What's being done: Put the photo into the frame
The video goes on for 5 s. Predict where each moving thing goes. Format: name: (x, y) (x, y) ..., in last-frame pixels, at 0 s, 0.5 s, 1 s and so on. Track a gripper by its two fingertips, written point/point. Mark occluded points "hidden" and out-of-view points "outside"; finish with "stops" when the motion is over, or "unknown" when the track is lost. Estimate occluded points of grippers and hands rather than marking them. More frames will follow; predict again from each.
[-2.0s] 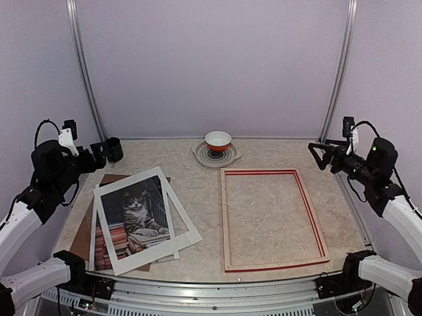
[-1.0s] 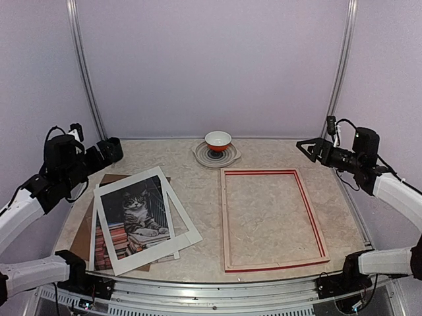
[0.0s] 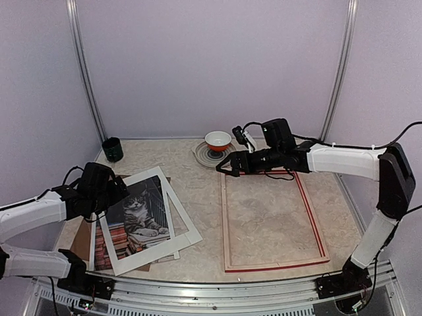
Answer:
robot's left gripper: (105, 201)/(126, 187) (110, 207)/(131, 193) (116, 213)/(137, 200) (121, 215)/(141, 202) (124, 215)/(144, 203) (128, 215)/(148, 202) (128, 215)/(148, 202) (128, 215)/(148, 202) stops
robot's right gripper: (217, 169)/(232, 168) (182, 188)/(197, 183) (168, 211)/(182, 204) (167, 217)/(182, 211) (164, 221)/(179, 215) (162, 223)/(177, 218) (165, 219)/(180, 220) (165, 212)/(179, 216) (162, 212)/(178, 212) (164, 216)/(181, 215) (161, 215)/(177, 217)

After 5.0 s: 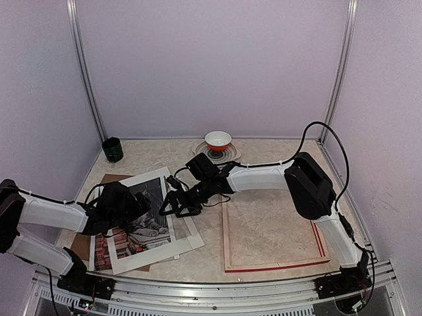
clear plastic sheet: (143, 211) (142, 211) (142, 211) (142, 211) (143, 211) (143, 211) (144, 211) (148, 205) (173, 199) (202, 191) (233, 201)
white mat board: (144, 213) (142, 213) (142, 213) (142, 214) (143, 214) (144, 213) (145, 213) (147, 212) (160, 209) (165, 208) (165, 208)
robot's left gripper: (131, 215)/(150, 201) (132, 215)/(150, 201) (132, 215)/(150, 201) (133, 215)/(150, 201) (133, 215)/(151, 201) (138, 214)/(155, 200) (136, 214)/(153, 199) (127, 201)/(143, 185) (128, 203)/(146, 187) (132, 200)/(151, 186) (132, 204)/(153, 191)
robot's right gripper: (160, 215)/(176, 217) (164, 214)/(177, 221) (165, 209)/(174, 219) (167, 214)/(174, 221) (168, 215)/(174, 222) (169, 217)/(174, 223) (173, 219)/(173, 220) (178, 210)/(178, 210) (204, 204)/(204, 204) (230, 193)/(230, 193) (270, 199)/(270, 199)

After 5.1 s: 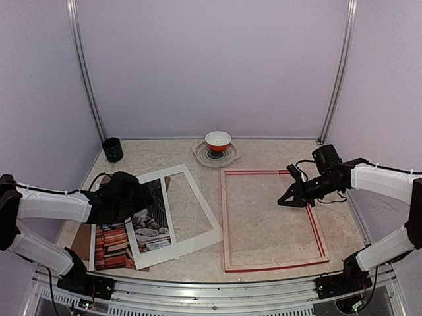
clear plastic sheet: (241, 205) (260, 211) (258, 211) (258, 211) (258, 211) (256, 211) (255, 211) (251, 212) (241, 213) (236, 213) (236, 213)
white mat board: (165, 208) (165, 208) (165, 208) (165, 208) (157, 209) (148, 210) (147, 210) (146, 210) (143, 210) stops
red wooden picture frame: (268, 213) (268, 213) (268, 213) (268, 213) (268, 213) (268, 213) (268, 213) (263, 214) (251, 214) (245, 215) (245, 215)
robot's left gripper: (132, 206)/(153, 194) (140, 194)/(161, 182) (141, 201)/(163, 191) (130, 206)/(152, 195) (123, 204)/(144, 193) (105, 207)/(125, 194) (122, 187)/(144, 175) (135, 190)/(159, 181) (149, 189)/(173, 181) (165, 192)/(187, 185) (181, 198)/(199, 191)
robot's right gripper: (279, 203)/(279, 203) (294, 211)/(301, 212) (299, 194)/(319, 199) (298, 187)/(318, 196) (294, 186)/(313, 196) (291, 188)/(308, 199) (295, 185)/(313, 196) (293, 193)/(310, 205) (277, 192)/(293, 204) (276, 185)/(292, 196) (278, 179)/(293, 188)

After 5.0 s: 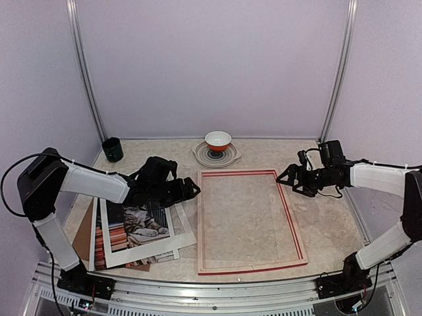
robot's left gripper: (182, 198)/(200, 191) (185, 203)/(198, 197) (187, 208)/(196, 203) (184, 214)/(193, 208) (185, 219)/(192, 214) (191, 217)/(192, 217) (192, 217)/(193, 217) (192, 216)/(192, 216) (193, 214)/(193, 213) stops
robot's right gripper: (277, 180)/(293, 189) (275, 186)/(290, 195) (275, 191)/(290, 199) (276, 191)/(291, 199) stops

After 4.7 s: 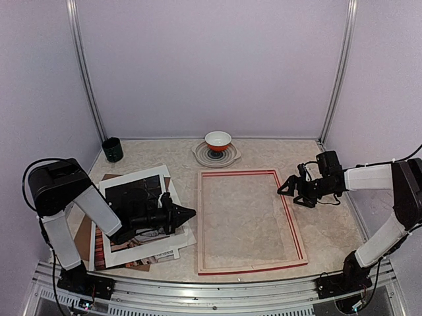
clear plastic sheet: (239, 211) (241, 213) (242, 214) (244, 215) (243, 214) (243, 210) (242, 205) (240, 198) (237, 189) stops
robot's left gripper: (195, 213)/(195, 213) (197, 216)/(197, 215) (197, 224)/(197, 224) (200, 223)/(201, 221) (198, 221)/(199, 221) (201, 211)/(201, 211) (203, 201)/(203, 201) (204, 189)/(204, 189) (201, 175)/(201, 174) (200, 178)/(200, 178) (198, 184)/(198, 184)
robot's right gripper: (279, 191)/(294, 201) (279, 191)/(294, 201) (278, 192)/(293, 201) (278, 192)/(293, 202) (278, 193)/(293, 202) (278, 193)/(293, 202) (278, 187)/(292, 197) (271, 198)/(284, 208) (264, 197)/(277, 208) (263, 191)/(269, 205) (271, 185)/(277, 199)

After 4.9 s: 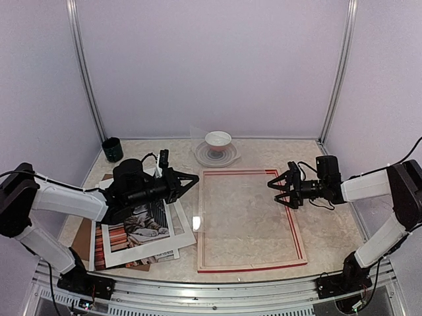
clear plastic sheet: (237, 187) (240, 198) (248, 210) (250, 213) stops
robot's left gripper: (198, 179)/(198, 179) (198, 198)/(198, 198) (209, 218)/(210, 217) (212, 220)/(213, 219) (211, 217)/(212, 216) (209, 217)/(210, 216) (209, 218)/(210, 217) (207, 219)/(208, 219) (207, 220)/(208, 219) (207, 221)/(209, 219) (205, 220)/(210, 216)
robot's right gripper: (268, 184)/(274, 199) (277, 178)/(281, 193) (284, 192)/(292, 206) (285, 202)/(297, 214) stops

